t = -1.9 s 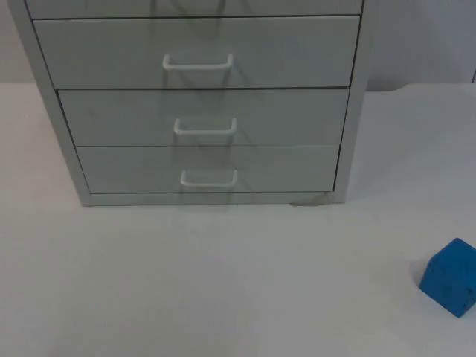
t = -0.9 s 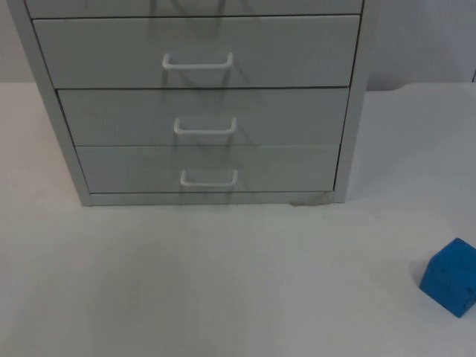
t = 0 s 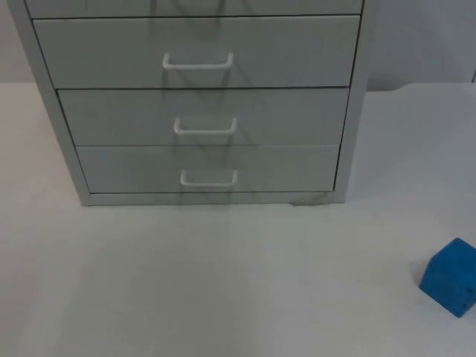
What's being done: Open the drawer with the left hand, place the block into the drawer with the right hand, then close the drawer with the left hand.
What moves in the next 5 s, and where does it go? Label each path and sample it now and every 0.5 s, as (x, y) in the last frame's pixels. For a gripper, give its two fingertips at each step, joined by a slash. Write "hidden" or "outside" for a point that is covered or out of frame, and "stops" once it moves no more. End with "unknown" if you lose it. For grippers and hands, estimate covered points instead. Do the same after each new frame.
grey drawer with white handle: (208, 170) (208, 170) (208, 170) (208, 170) (208, 170) (208, 170) (208, 170) (208, 179) (208, 191) (208, 203) (209, 211)
robot's left gripper: outside (23, 227)/(86, 263) (126, 202)/(149, 286) (162, 199)/(168, 267) (189, 190)/(195, 242) (218, 197)/(222, 246) (212, 183)/(209, 230) (204, 178)/(202, 222) (211, 192)/(211, 205) (209, 238)/(209, 242) (210, 288)/(210, 292)

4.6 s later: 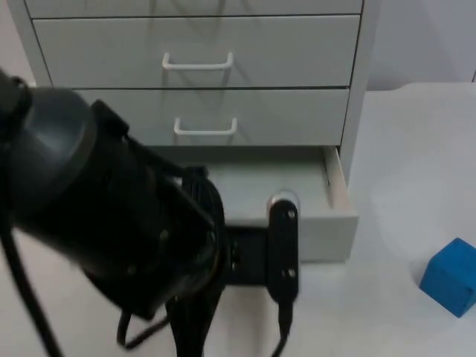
grey drawer with white handle: (207, 205) (209, 212) (211, 219) (212, 222) (212, 222) (210, 225) (208, 228) stops
robot's left gripper: (210, 263)/(210, 267) (210, 291)/(210, 296) (210, 297)/(210, 302) (210, 303)/(210, 307) (211, 303)/(210, 308) (235, 299)/(231, 342) (234, 275)/(235, 329) (202, 200)/(213, 258) (67, 151)/(103, 184) outside outside

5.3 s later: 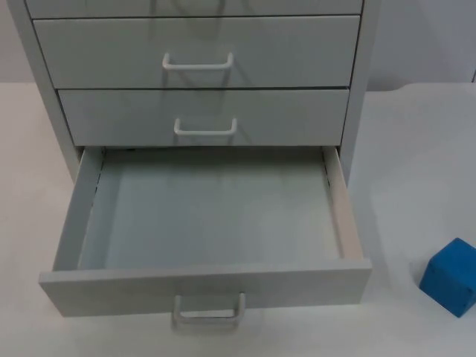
blue block: (454, 277) (454, 277) (454, 277) (454, 277) (450, 277) (451, 256) (475, 170) hidden (386, 188) (287, 208) (273, 233)
robot's right gripper: outside outside outside (469, 279)/outside (435, 290)/outside (443, 268)/(472, 248) outside outside (359, 207)/(402, 195) (257, 208)/(296, 199) (248, 243)/(294, 231)

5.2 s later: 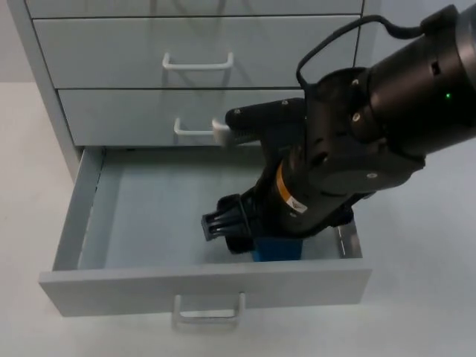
robot's left gripper: outside outside outside outside outside outside outside outside outside outside (45, 133)/(45, 133)
robot's right gripper: (242, 238)/(295, 226) (228, 202)/(291, 180) (251, 256)/(314, 230) (345, 206)/(406, 186) outside outside outside outside outside outside outside

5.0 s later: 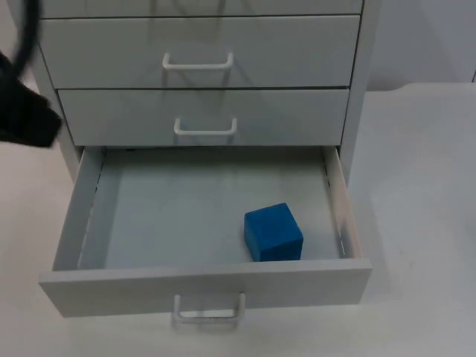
grey drawer with white handle: (207, 230) (207, 230) (207, 230) (207, 230) (207, 230) (204, 210) (205, 192) (205, 178) (206, 176) stops
blue block: (273, 234) (273, 234) (273, 234) (273, 234) (273, 234) (265, 204) (263, 174) (257, 155) hidden hidden hidden
robot's left gripper: (45, 133)/(45, 133) (153, 183)/(153, 183) (211, 272)/(211, 272) (226, 304)/(226, 304) (233, 293)/(233, 293) (223, 248)/(223, 248) (192, 210)/(192, 210) (185, 186)/(185, 186) (197, 178)/(197, 178) (205, 208)/(205, 208) (225, 230)/(225, 230)

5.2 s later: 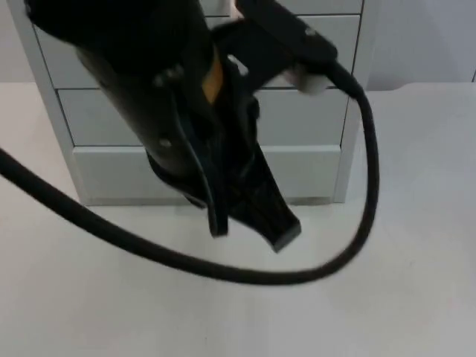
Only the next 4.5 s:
robot's left gripper: (229, 203)/(229, 203) (81, 114)/(81, 114) outside outside outside outside outside outside outside outside

